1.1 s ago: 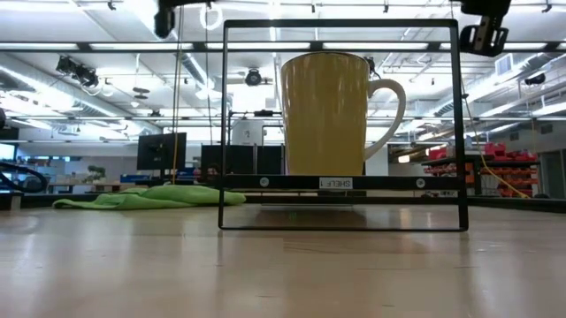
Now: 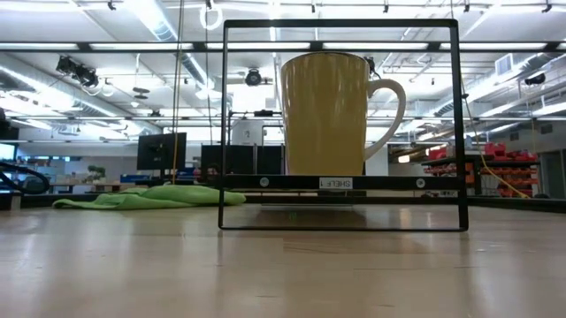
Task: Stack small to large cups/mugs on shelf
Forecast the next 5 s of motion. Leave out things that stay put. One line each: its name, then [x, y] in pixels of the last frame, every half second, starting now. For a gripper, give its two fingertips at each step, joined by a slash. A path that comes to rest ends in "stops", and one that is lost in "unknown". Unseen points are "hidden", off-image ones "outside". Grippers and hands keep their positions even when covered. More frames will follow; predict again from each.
robot's left gripper: outside outside outside outside outside outside [145, 21]/[144, 19] [150, 42]/[149, 39] [154, 78]/[153, 76] [153, 89]/[153, 88] [154, 84]/[153, 83]
robot's right gripper: outside outside outside outside outside outside outside outside [468, 13]/[466, 15] [465, 64]/[464, 66] [465, 64]/[464, 66]

